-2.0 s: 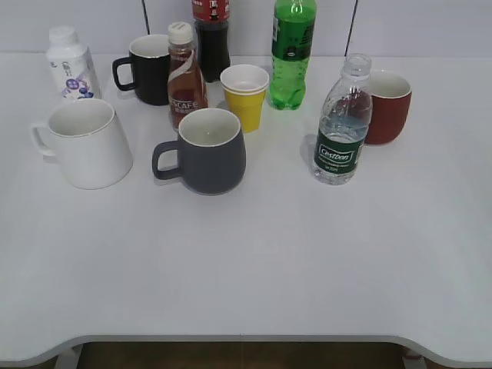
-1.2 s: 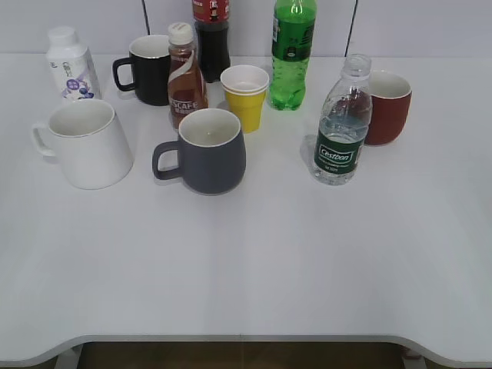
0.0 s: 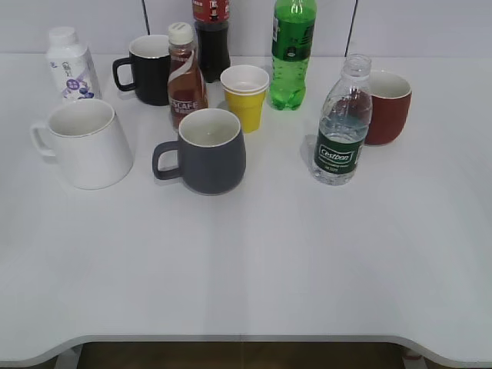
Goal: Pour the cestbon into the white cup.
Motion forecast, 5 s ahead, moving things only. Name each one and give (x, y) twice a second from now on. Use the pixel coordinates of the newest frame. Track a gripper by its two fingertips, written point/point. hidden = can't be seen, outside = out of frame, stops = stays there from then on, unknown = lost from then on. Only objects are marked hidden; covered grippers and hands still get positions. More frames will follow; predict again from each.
white mug: (85, 144) (85, 144) (85, 144) (85, 144) (85, 144) (85, 144) (83, 144) (76, 115) (97, 127) (121, 145) (146, 163)
clear Cestbon water bottle: (342, 125) (342, 125) (342, 125) (342, 125) (342, 125) (342, 125) (342, 125) (342, 125) (338, 124) (333, 123) (328, 122)
robot's left gripper: outside outside outside/(18, 101) outside/(14, 147) (7, 161)/(27, 164) (25, 130)/(46, 135) (54, 124)/(58, 125) (47, 88)/(49, 89) (40, 88)/(42, 89) (89, 110)/(90, 111) (123, 120)/(125, 121)
robot's right gripper: outside outside outside outside outside outside outside outside (426, 96)/(469, 90) (339, 167)/(379, 159) (311, 144)/(334, 133)

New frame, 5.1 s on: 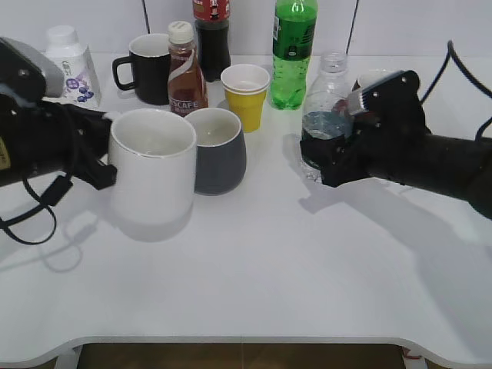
white mug: (150, 166) (177, 174) (193, 179) (204, 178) (212, 175) (213, 175) (202, 159) (188, 136) (170, 117) (135, 121) (106, 126)
clear Cestbon water bottle: (327, 121) (290, 86) (270, 73) (268, 79) (267, 77) (266, 66) (274, 57) (285, 49) (300, 46) (332, 69) (359, 89)
robot's left gripper: (131, 125)/(133, 126) (171, 138)/(173, 139) (169, 135)/(171, 136) (189, 132)/(190, 133) (189, 133)/(191, 135) (189, 133)/(191, 135) (189, 133)/(191, 135) (189, 132)/(191, 133) (132, 71)/(134, 72) (71, 61)/(73, 62) (77, 109)/(79, 109)
robot's right gripper: (305, 146)/(327, 133) (283, 97)/(298, 65) (283, 93)/(286, 55) (284, 91)/(281, 53) (286, 87)/(278, 51) (288, 59)/(279, 22) (284, 39)/(274, 2) (291, 89)/(295, 51) (280, 62)/(306, 47) (328, 74)/(352, 63) (332, 122)/(356, 111)

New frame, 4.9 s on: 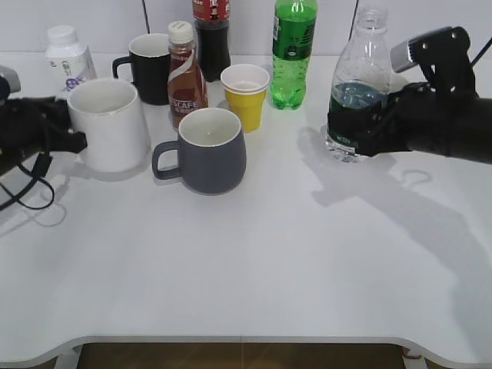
white mug: (106, 125) (106, 133) (107, 142) (107, 149) (102, 148) (101, 144) stops
clear Cestbon water bottle: (359, 89) (357, 91) (356, 92) (354, 94) (354, 94) (354, 98) (349, 121) (344, 129) stops
robot's left gripper: (77, 102)/(79, 102) (80, 121)/(83, 122) (69, 133)/(85, 137) (60, 145)/(77, 148) (46, 136)/(64, 138) (49, 146)/(67, 148) (42, 169)/(60, 171) (26, 122)/(46, 125) outside/(14, 68) outside outside
robot's right gripper: (333, 121)/(357, 110) (323, 130)/(346, 120) (322, 130)/(344, 119) (328, 123)/(352, 112) (328, 123)/(352, 112) (328, 126)/(352, 116) (324, 154)/(346, 144) (321, 132)/(355, 114) (384, 72)/(432, 54) outside outside

